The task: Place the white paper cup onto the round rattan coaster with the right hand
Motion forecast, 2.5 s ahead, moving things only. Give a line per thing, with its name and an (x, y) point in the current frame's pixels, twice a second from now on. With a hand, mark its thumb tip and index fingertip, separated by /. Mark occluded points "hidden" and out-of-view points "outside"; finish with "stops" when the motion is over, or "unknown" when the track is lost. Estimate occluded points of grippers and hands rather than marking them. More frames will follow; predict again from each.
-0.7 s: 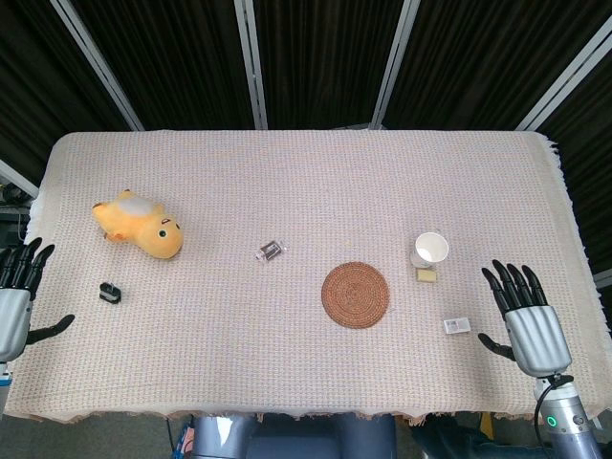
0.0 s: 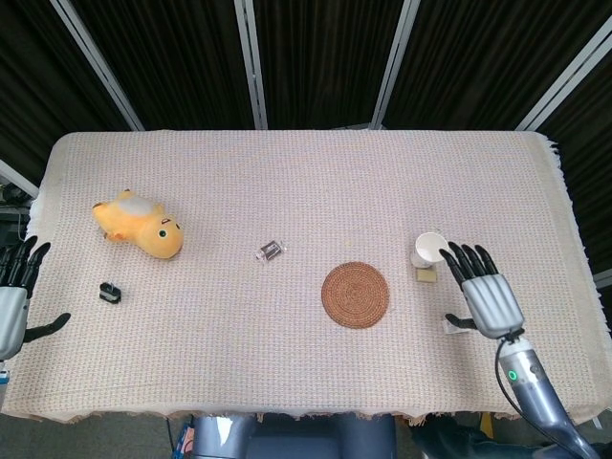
white paper cup: (429, 250) (429, 250) (428, 248) (395, 260) (362, 287) (360, 290)
right robot hand: (446, 316)/(440, 250) (426, 273)/(422, 210) (423, 259)/(420, 222) (394, 268)/(385, 237) (366, 296)/(351, 266) (367, 313)/(340, 263)

